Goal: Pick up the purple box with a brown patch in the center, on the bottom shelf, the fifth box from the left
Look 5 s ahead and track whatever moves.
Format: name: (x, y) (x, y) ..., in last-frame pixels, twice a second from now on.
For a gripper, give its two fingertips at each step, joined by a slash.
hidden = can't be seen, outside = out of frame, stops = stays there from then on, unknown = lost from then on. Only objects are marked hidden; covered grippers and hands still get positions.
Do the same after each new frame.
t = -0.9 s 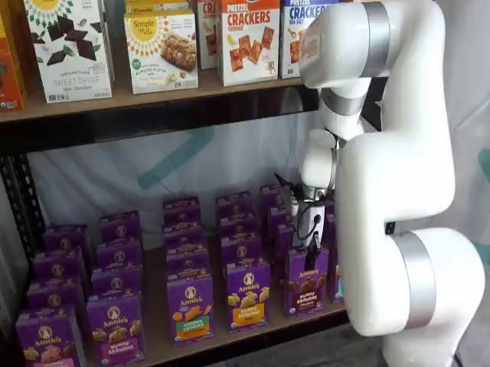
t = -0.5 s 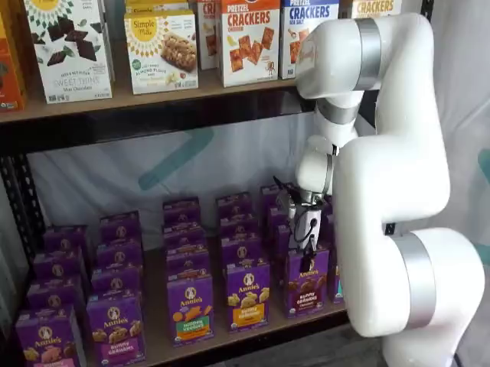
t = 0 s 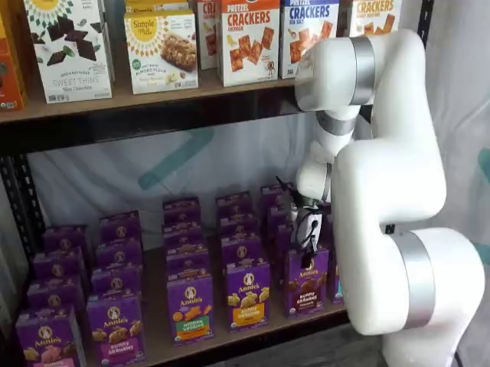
purple chocolate Bunny Grahams box with brown patch: (306, 281) (306, 281) (306, 281) (306, 281) (306, 281) (306, 281) (307, 282) (307, 283) (309, 286) (311, 289) (313, 293)
robot gripper: (305, 268)/(297, 254) (310, 272)/(302, 258) (308, 274)/(301, 259) (307, 275)/(300, 260) (306, 274)/(301, 262) (305, 273)/(302, 266) (304, 273)/(302, 268) (304, 275)/(302, 269) (305, 277)/(303, 272) (308, 279)/(306, 274) (310, 282)/(309, 276)

